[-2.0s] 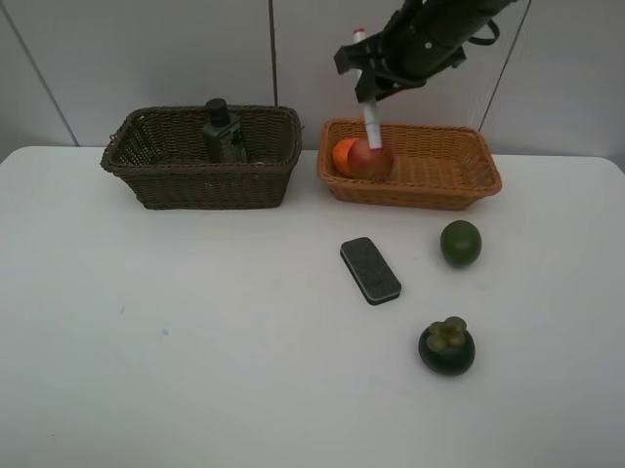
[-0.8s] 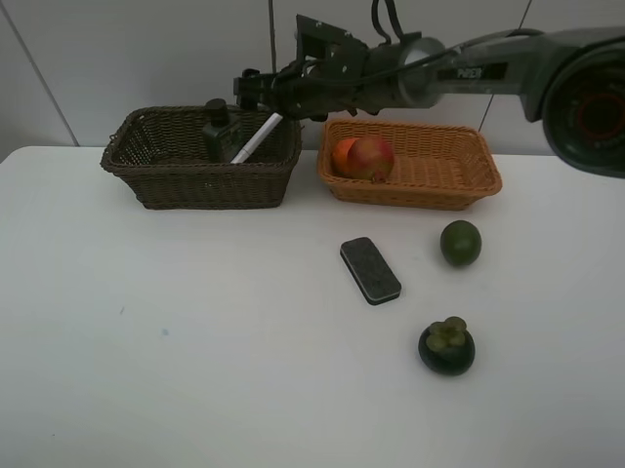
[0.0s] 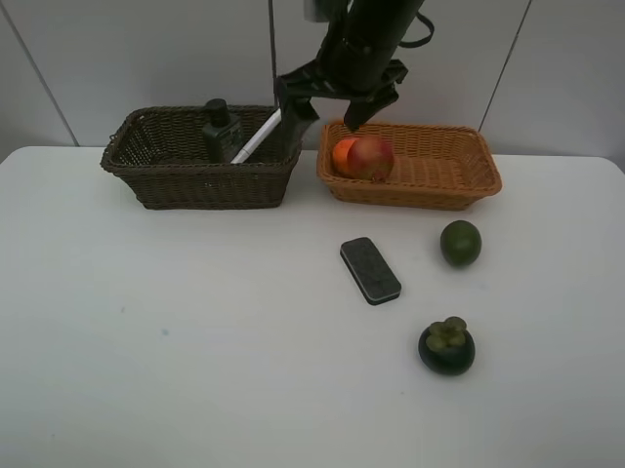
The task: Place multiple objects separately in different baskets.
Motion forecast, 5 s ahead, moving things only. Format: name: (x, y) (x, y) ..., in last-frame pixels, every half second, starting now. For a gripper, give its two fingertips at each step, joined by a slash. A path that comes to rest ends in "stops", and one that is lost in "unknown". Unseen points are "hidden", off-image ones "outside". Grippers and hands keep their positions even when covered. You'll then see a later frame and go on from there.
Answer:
black board eraser: (370, 270) (370, 270) (370, 270) (370, 270) (374, 268) (384, 262) (333, 183) (279, 101) (249, 73) (257, 142) (259, 160)
black robot gripper: (291, 143)/(352, 128) (316, 212)/(374, 191) (342, 281)/(396, 254) (351, 280)/(403, 255) (352, 278)/(402, 256) (366, 270)/(400, 255) (315, 194)/(348, 185) (262, 116)/(293, 111) (233, 84)/(263, 83) (221, 97)/(271, 104) (283, 116)/(342, 113)

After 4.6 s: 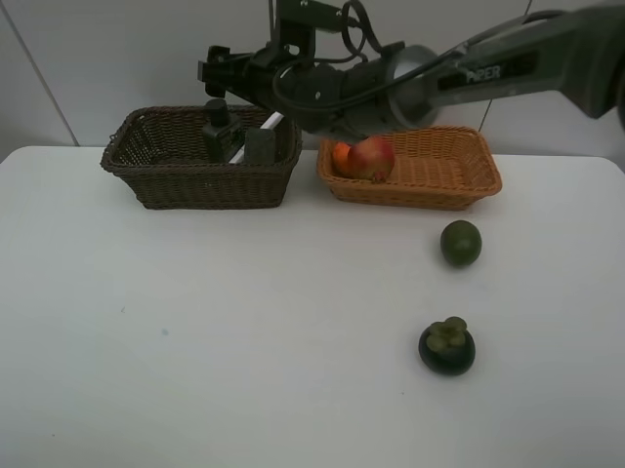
green avocado: (461, 243) (461, 243) (461, 243) (461, 243) (461, 243) (461, 243) (460, 243) (462, 237) (470, 198) (453, 149) (451, 164)
black robot gripper: (214, 94)/(271, 103) (301, 122)/(359, 116) (395, 166)/(456, 143) (429, 210)/(493, 198) (429, 234)/(492, 226) (424, 250)/(487, 241) (423, 255)/(485, 243) (434, 244)/(484, 233) (440, 203)/(493, 192) (427, 143)/(477, 140) (434, 148)/(485, 148)

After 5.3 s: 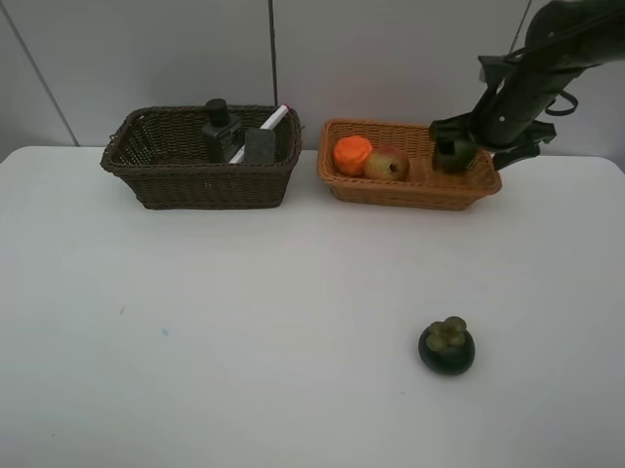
dark mangosteen: (446, 347) (446, 347) (446, 347) (446, 347) (446, 347) (446, 349) (442, 325) (437, 300) (444, 175) (424, 169) (417, 169)
red pomegranate: (387, 166) (392, 146) stops
black robot gripper: (444, 162)/(497, 169) (456, 249)/(530, 238) (406, 325)/(484, 302) (407, 347)/(483, 322) (408, 370)/(481, 343) (405, 388)/(479, 356) (407, 361)/(473, 333) (408, 333)/(467, 307) (421, 197)/(467, 190) (406, 169)/(459, 168) (428, 157)/(486, 158)

